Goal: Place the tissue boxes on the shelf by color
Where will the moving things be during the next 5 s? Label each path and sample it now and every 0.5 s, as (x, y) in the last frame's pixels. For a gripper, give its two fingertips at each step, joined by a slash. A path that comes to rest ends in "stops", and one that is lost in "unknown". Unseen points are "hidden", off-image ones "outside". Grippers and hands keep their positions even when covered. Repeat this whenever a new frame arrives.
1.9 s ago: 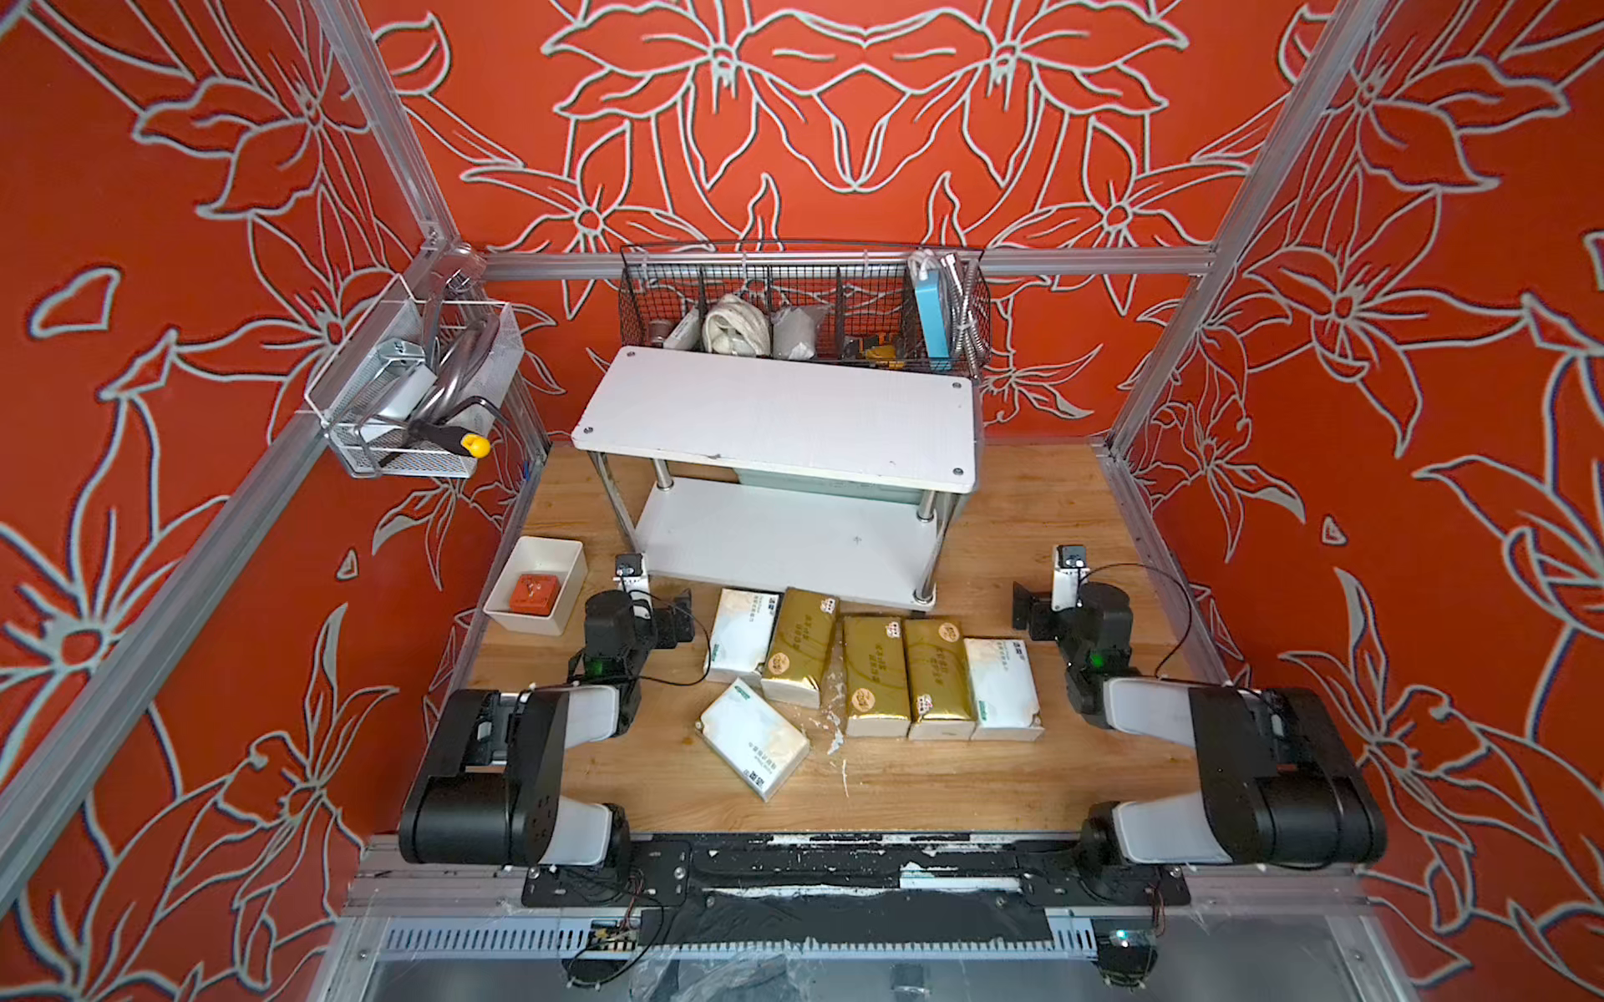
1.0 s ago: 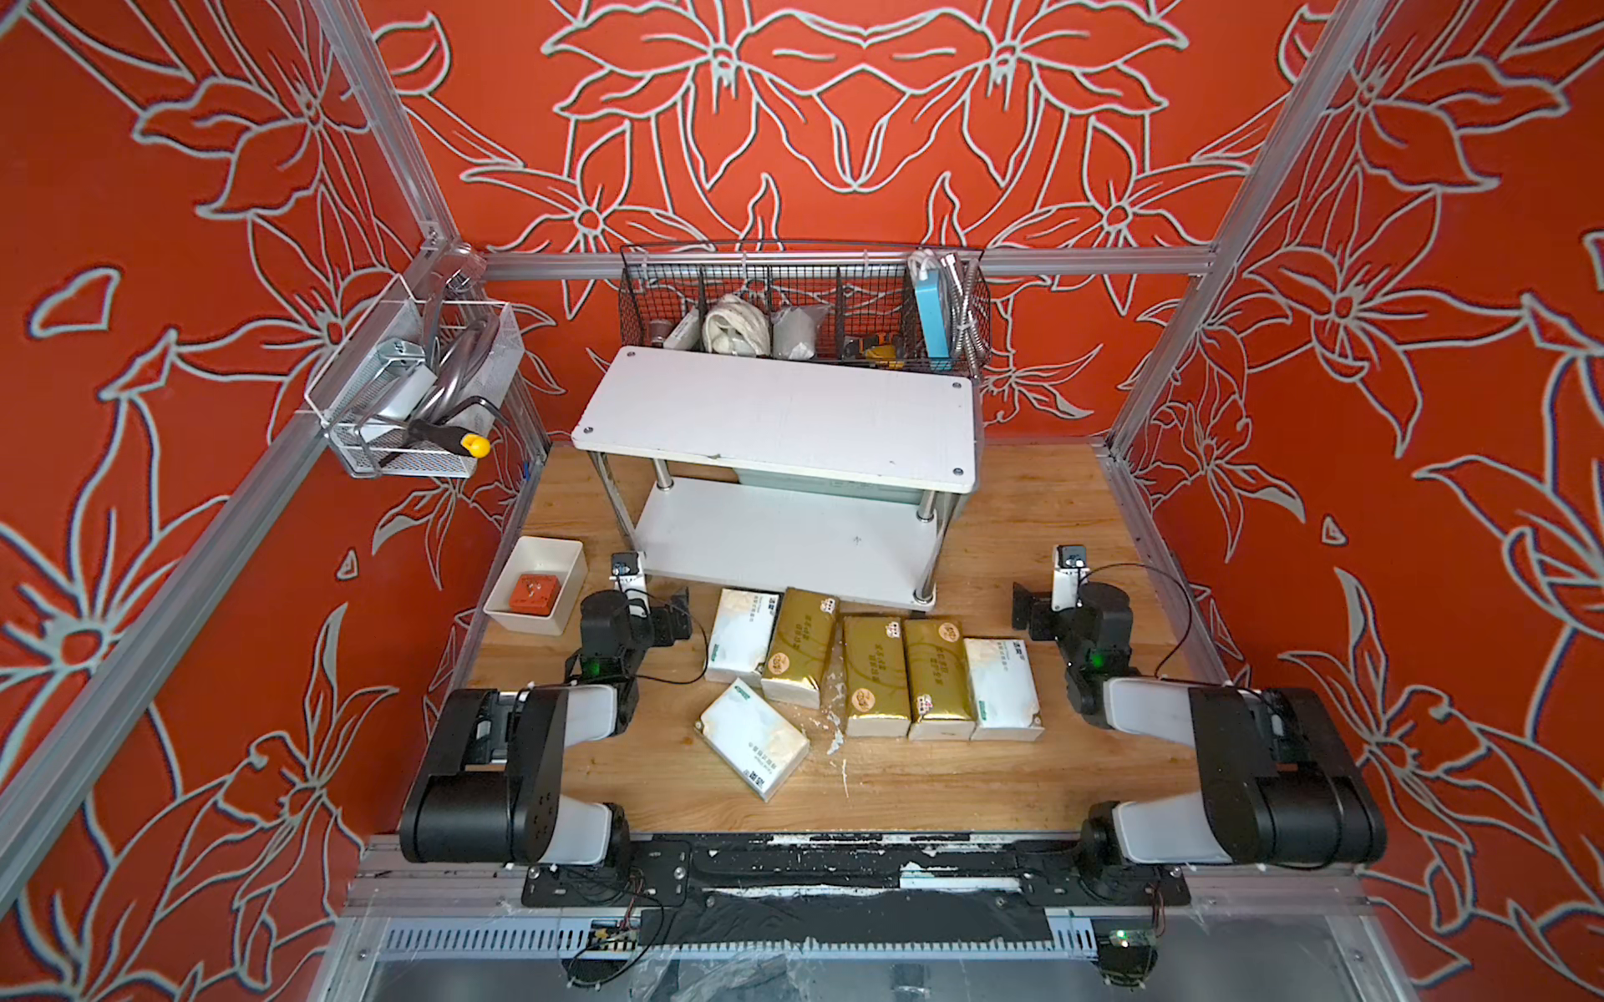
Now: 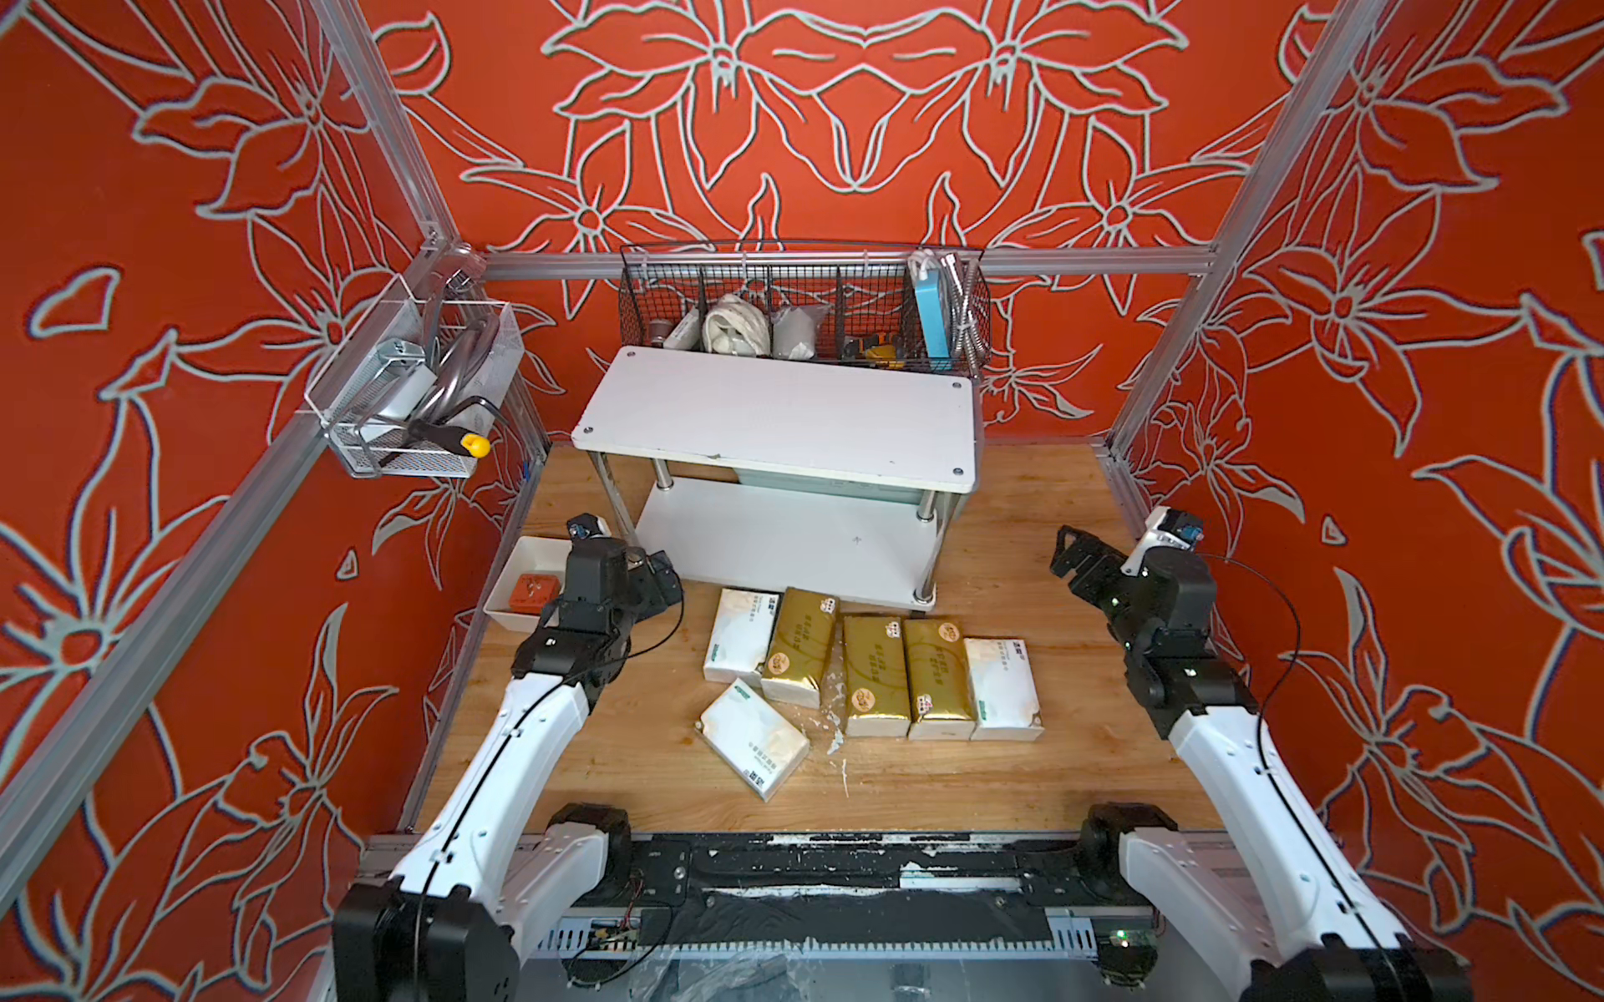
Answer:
gold tissue pack: (799, 646) (799, 646) (799, 646) (799, 646) (799, 646) (799, 646) (801, 642) (781, 603) (721, 558) (704, 526) (702, 517)
robot's left gripper: (607, 589)/(668, 564) (641, 662)/(703, 636) (701, 669)/(765, 658) (759, 654)/(823, 660) (765, 658)/(827, 671) (771, 665)/(829, 680) (782, 667)/(824, 678) (759, 633)/(805, 642) (687, 590)/(735, 593) (683, 566)/(728, 569) (671, 543)/(730, 547)
robot's right gripper: (1066, 531)/(1122, 563) (992, 610)/(1046, 623) (974, 674)/(1035, 676) (928, 687)/(988, 671) (914, 697)/(976, 675) (937, 694)/(1002, 677) (943, 697)/(1008, 681) (937, 695)/(1002, 678) (925, 693)/(987, 676) stops

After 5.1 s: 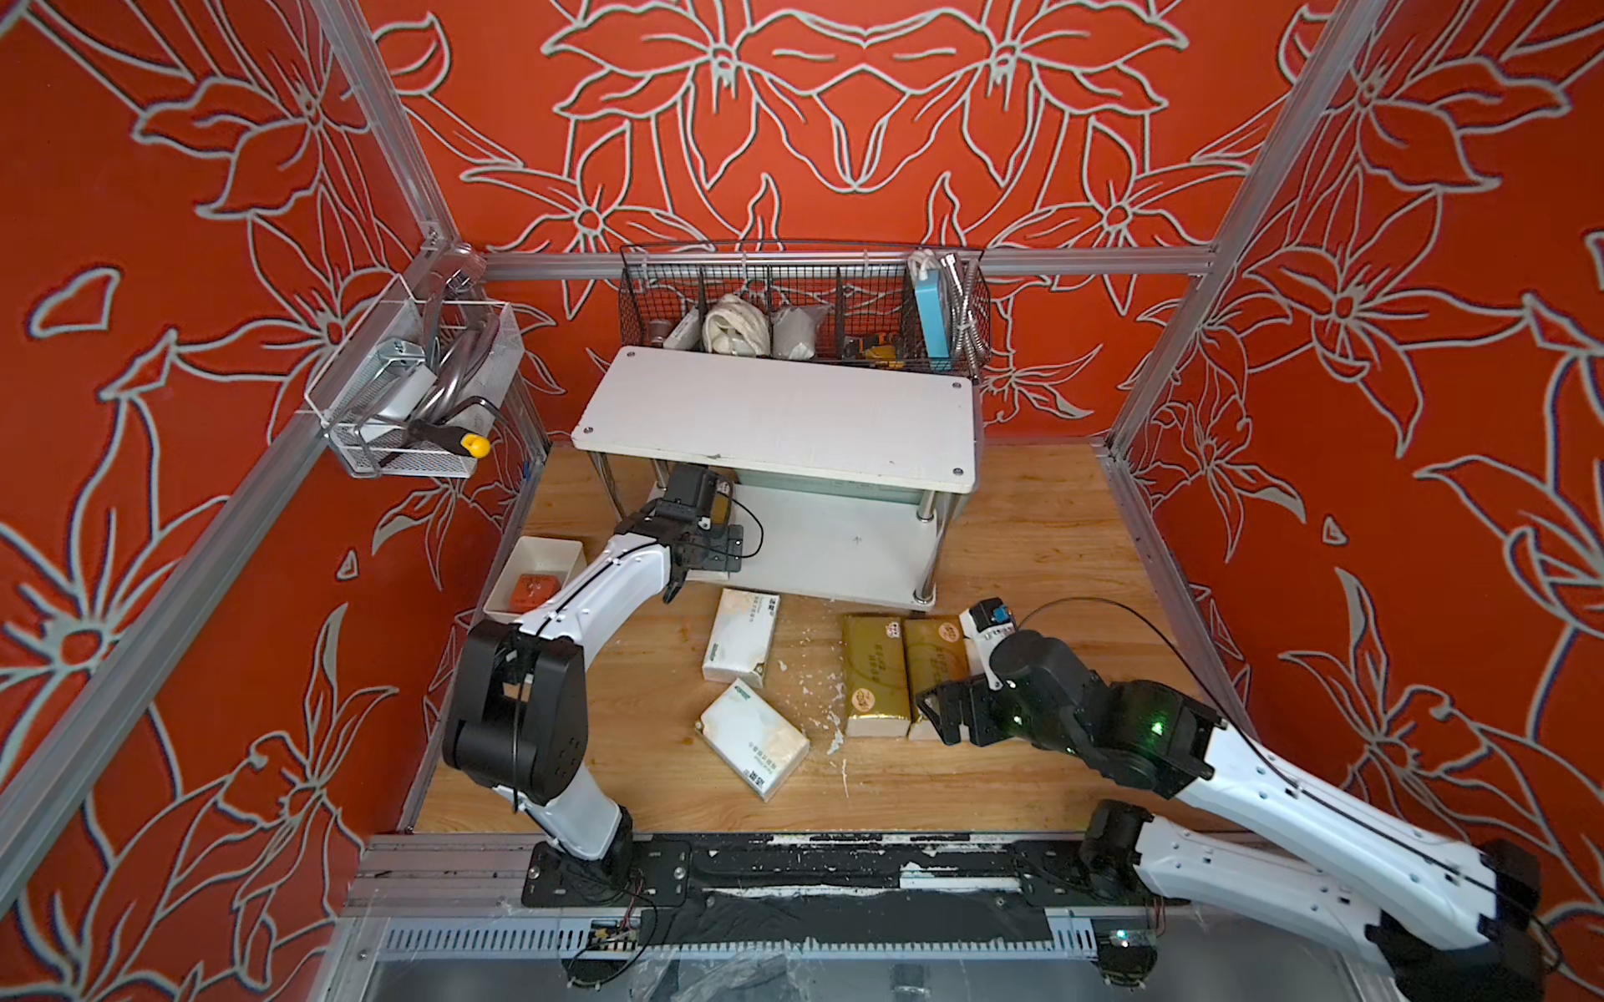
robot's left gripper: (670, 542)/(730, 546) (653, 588)/(716, 582) (627, 615)/(690, 596) (619, 588)/(679, 567) (619, 583)/(679, 562) (626, 597)/(685, 574) (630, 595)/(688, 571) (632, 594)/(690, 570) (666, 626)/(727, 602) (753, 667)/(818, 651) (848, 671)/(916, 670)
robot's right gripper: (921, 698)/(982, 681) (921, 700)/(982, 683) (923, 700)/(984, 683) (928, 700)/(989, 683) (930, 701)/(991, 684) (928, 702)/(990, 685) (928, 702)/(990, 686) (930, 702)/(992, 685) (945, 681)/(1008, 664) (937, 693)/(999, 681) (963, 712)/(1026, 711)

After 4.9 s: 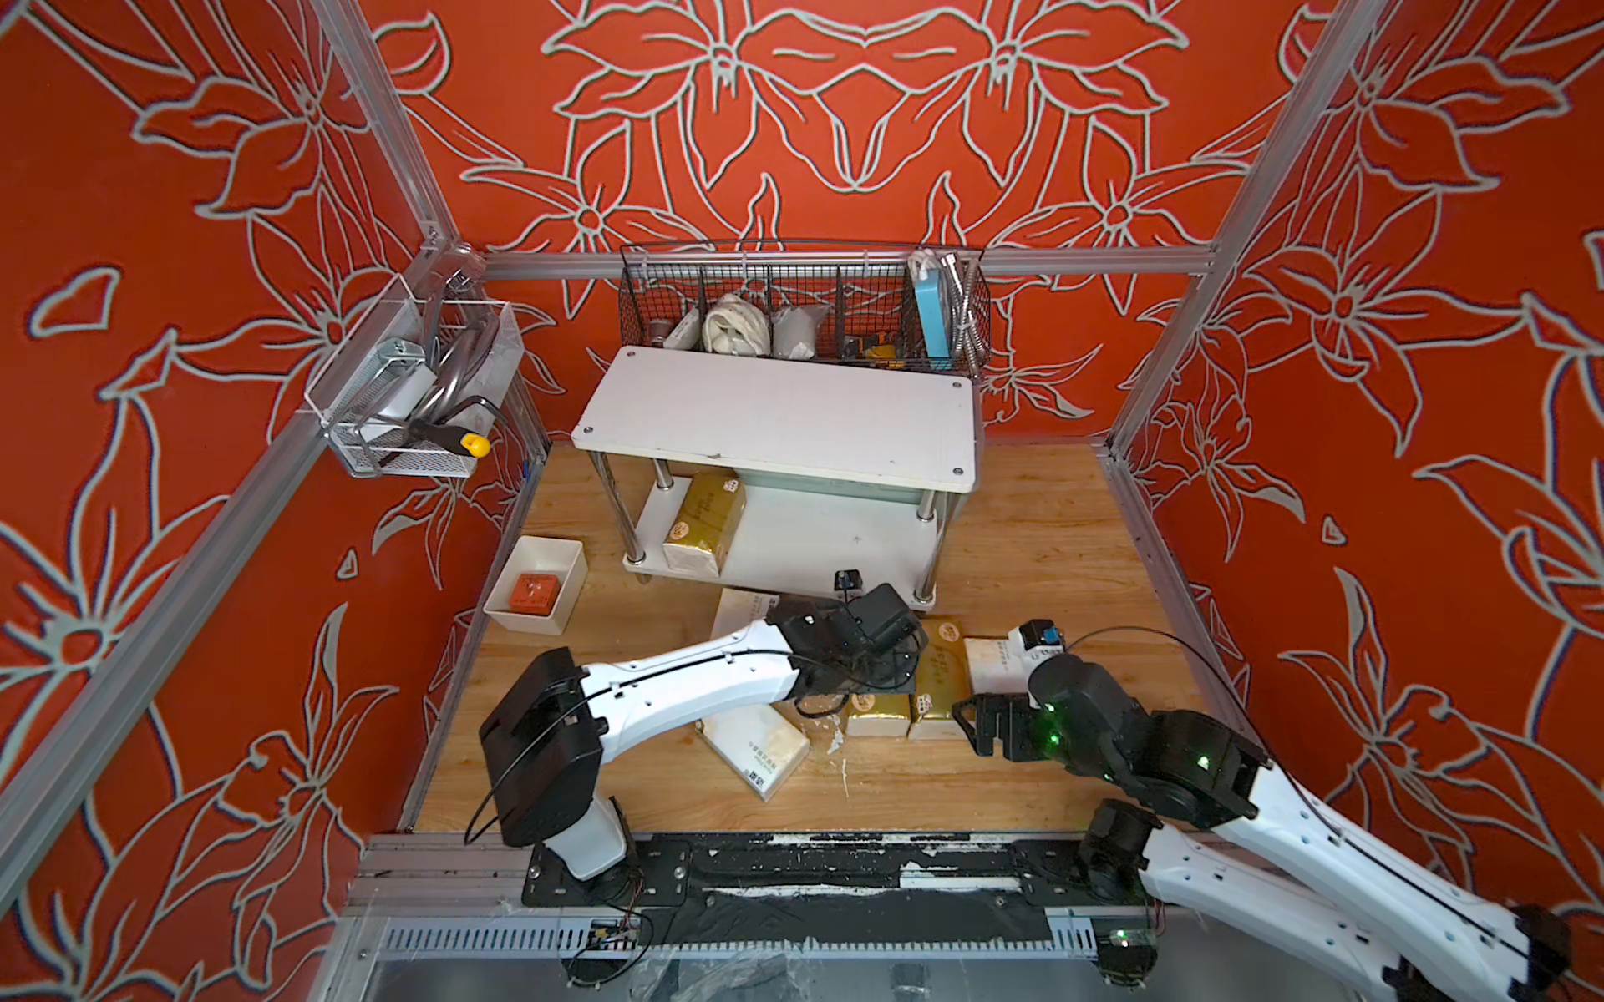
gold tissue pack: (875, 674) (875, 674) (875, 674) (866, 672) (850, 647) (794, 596) (779, 560) (781, 542) stops
robot's left gripper: (835, 670)/(903, 667) (846, 681)/(914, 686) (841, 687)/(907, 695) (841, 694)/(894, 702) (818, 673)/(872, 684) (758, 625)/(812, 630) (745, 583)/(797, 590) (755, 555)/(806, 563) (751, 549)/(811, 557) (712, 589)/(777, 588) (709, 620)/(771, 615)
robot's right gripper: (958, 710)/(1021, 707) (969, 717)/(1033, 716) (969, 716)/(1034, 716) (971, 716)/(1037, 716) (963, 711)/(1028, 710) (934, 700)/(991, 697) (921, 700)/(976, 697) (931, 702)/(984, 699) stops

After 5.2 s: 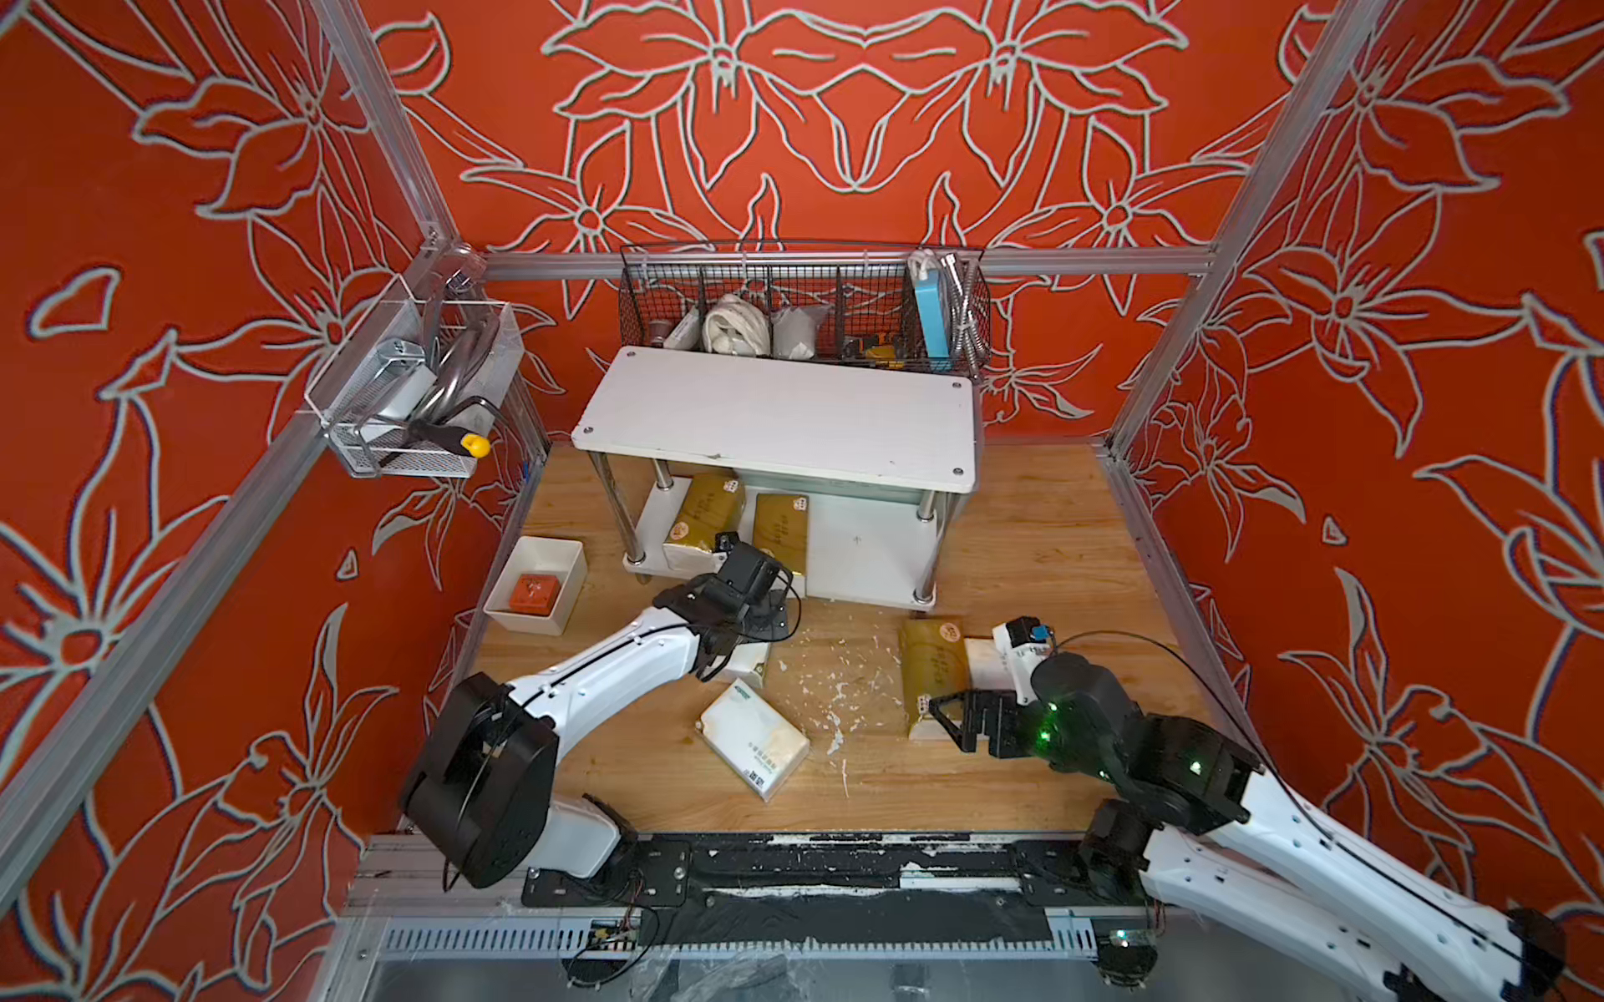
robot's left gripper: (711, 616)/(773, 610) (716, 587)/(778, 581) (714, 576)/(775, 573) (711, 574)/(772, 572) (713, 573)/(775, 570) (675, 591)/(740, 582) (620, 595)/(682, 572) (634, 588)/(693, 565) (640, 591)/(698, 568) (644, 584)/(701, 561) (657, 593)/(717, 568)

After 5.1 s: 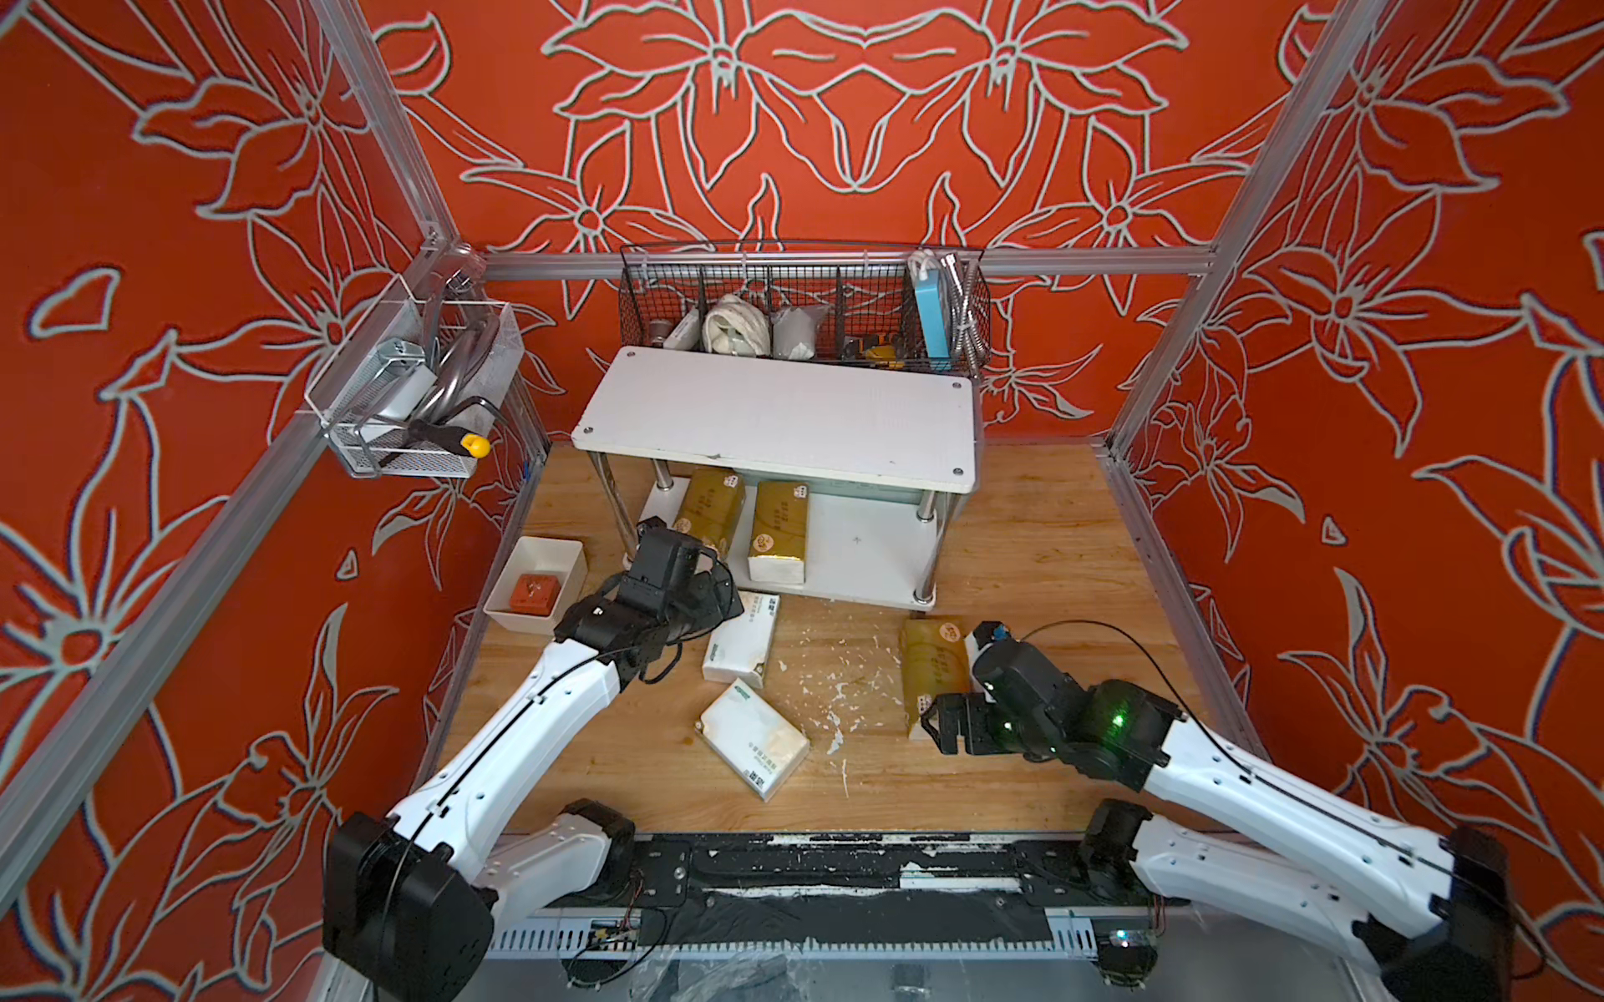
gold tissue pack: (937, 676) (937, 676) (937, 676) (934, 681) (917, 688) (888, 676) (868, 636) (859, 596) (860, 567) (864, 551) (866, 544)
robot's left gripper: (670, 609)/(731, 586) (680, 633)/(742, 611) (675, 643)/(736, 620) (671, 651)/(733, 629) (667, 654)/(730, 632) (652, 655)/(717, 632) (635, 648)/(699, 622) stops
robot's right gripper: (927, 719)/(990, 717) (909, 715)/(973, 712) (911, 714)/(966, 713) (925, 715)/(969, 716) (924, 745)/(965, 741) (883, 717)/(924, 712) (857, 676)/(899, 673) (838, 638)/(882, 637) (848, 602)/(891, 603) (845, 577)/(889, 579) (844, 563)/(887, 569)

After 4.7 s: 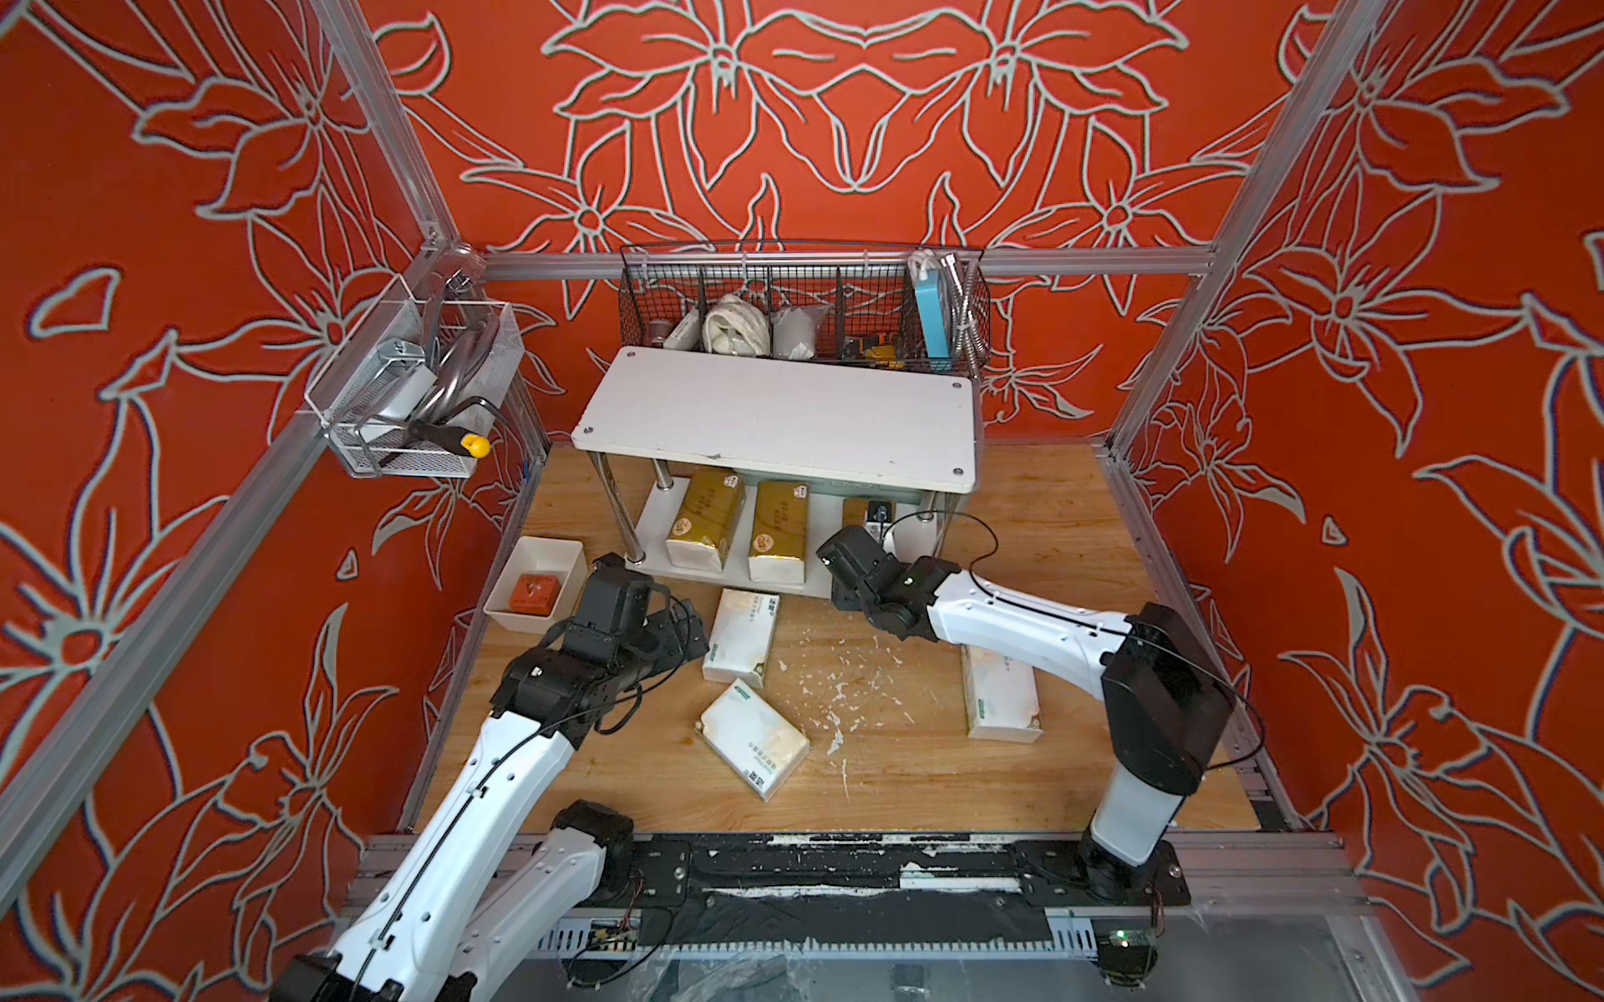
robot's left gripper: (636, 648)/(699, 622) (636, 648)/(699, 621) (636, 648)/(699, 621) (636, 648)/(699, 621) (635, 654)/(698, 628) (645, 689)/(706, 657) (643, 699)/(704, 666) (639, 697)/(700, 664) (637, 696)/(698, 662) stops
robot's right gripper: (845, 573)/(888, 575) (843, 560)/(886, 567) (839, 555)/(897, 566) (827, 555)/(890, 559) (814, 602)/(879, 593) (830, 682)/(887, 654) (795, 771)/(842, 717) (750, 782)/(795, 723) (750, 789)/(793, 732) (753, 789)/(792, 738) (781, 791)/(815, 746)

